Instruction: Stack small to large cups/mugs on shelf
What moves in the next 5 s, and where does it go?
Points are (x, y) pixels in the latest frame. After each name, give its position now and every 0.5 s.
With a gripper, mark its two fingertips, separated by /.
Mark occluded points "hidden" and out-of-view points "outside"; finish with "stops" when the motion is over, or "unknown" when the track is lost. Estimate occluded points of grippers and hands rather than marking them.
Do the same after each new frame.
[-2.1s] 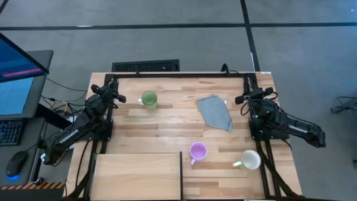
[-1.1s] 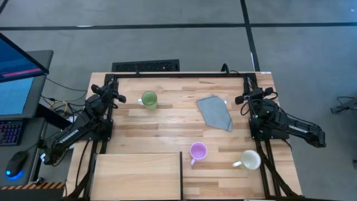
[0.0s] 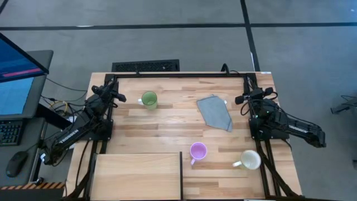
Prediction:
robot's left gripper: (116, 82)/(119, 83) (116, 82)/(119, 83) (120, 82)/(122, 83) (125, 82)/(127, 84) (125, 83)/(127, 85) (127, 88)/(129, 90) stops
robot's right gripper: (244, 83)/(250, 81) (244, 83)/(250, 81) (244, 83)/(250, 81) (241, 83)/(247, 81) (238, 84)/(244, 82) (230, 88)/(235, 84) (222, 90)/(227, 86) (212, 94)/(216, 89) (203, 104)/(206, 97) (201, 115)/(204, 109) (202, 125)/(205, 120)

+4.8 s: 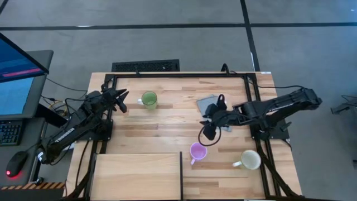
robot's right gripper: (200, 122)/(203, 117) (204, 131)/(207, 126) (203, 141)/(207, 136) (202, 141)/(205, 137) (202, 142)/(205, 136) (201, 143)/(206, 135) (199, 143)/(204, 135) (200, 145)/(204, 137) stops

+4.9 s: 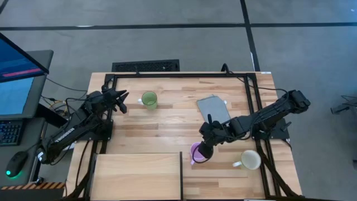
robot's right gripper: (198, 146)/(203, 138) (198, 146)/(203, 138) (198, 147)/(203, 139) (197, 149)/(202, 141) (197, 152)/(202, 144) (196, 152)/(201, 145) (197, 150)/(200, 146) stops

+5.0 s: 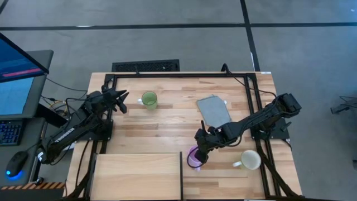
purple mug: (196, 156) (196, 156) (197, 147) (193, 132) (183, 122) (168, 111) (160, 106) (148, 110) (141, 120) (151, 128) (154, 130)
robot's right gripper: (198, 148)/(198, 148) (198, 148)/(198, 148) (198, 139)/(198, 139) (196, 124)/(196, 124) (184, 112)/(184, 112) (171, 99)/(171, 99) (166, 96)/(166, 96) (154, 100)/(154, 100) (141, 110)/(141, 110) (153, 120)/(153, 120) (155, 121)/(156, 120)

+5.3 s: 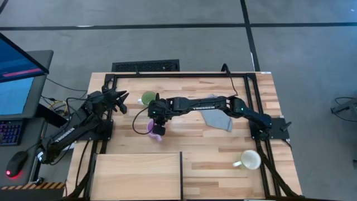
robot's right gripper: (155, 121)/(155, 120) (155, 121)/(155, 120) (156, 122)/(156, 120) (152, 125)/(153, 120) (152, 124)/(153, 116) (157, 106)/(159, 97) (171, 89)/(173, 80) (190, 85)/(194, 76) (216, 97)/(222, 88) (230, 102)/(235, 95) (227, 97)/(231, 89)

